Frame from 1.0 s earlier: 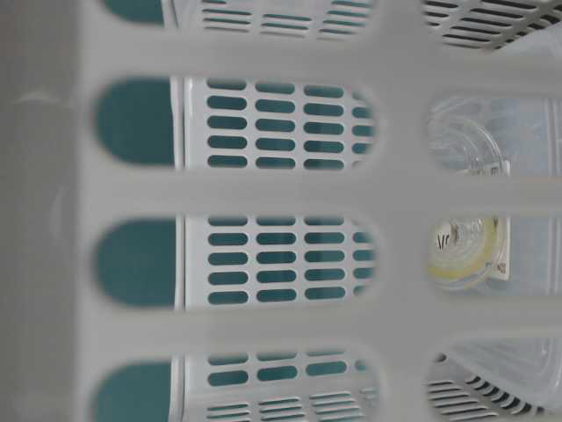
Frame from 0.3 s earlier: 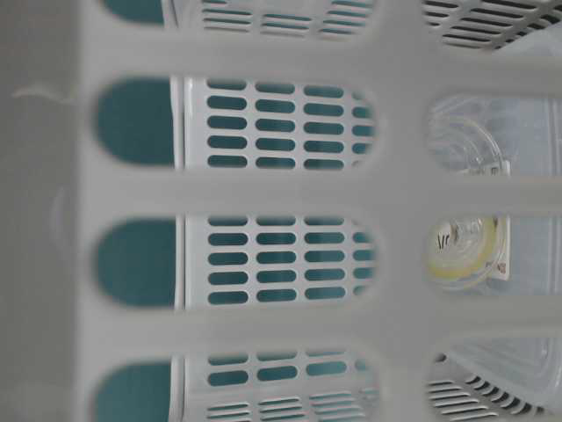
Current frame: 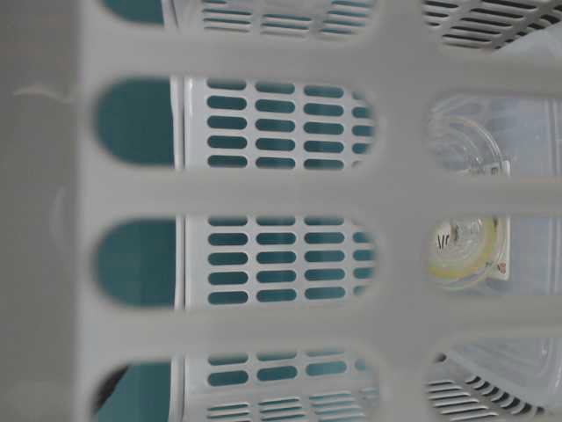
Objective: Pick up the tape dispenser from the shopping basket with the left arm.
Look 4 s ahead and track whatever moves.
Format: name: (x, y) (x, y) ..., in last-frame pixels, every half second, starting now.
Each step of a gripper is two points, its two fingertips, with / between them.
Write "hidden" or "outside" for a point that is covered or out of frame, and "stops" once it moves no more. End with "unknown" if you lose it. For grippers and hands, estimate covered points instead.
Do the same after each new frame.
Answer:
clear tape dispenser with yellowish tape: (460, 202) (460, 202) (455, 200) (439, 193) (137, 179) hidden hidden hidden hidden
black robot gripper: (123, 338)/(137, 353) (251, 268)/(258, 286) (356, 234)/(365, 253) (426, 213)/(435, 236) (124, 191)/(130, 211) outside outside outside outside

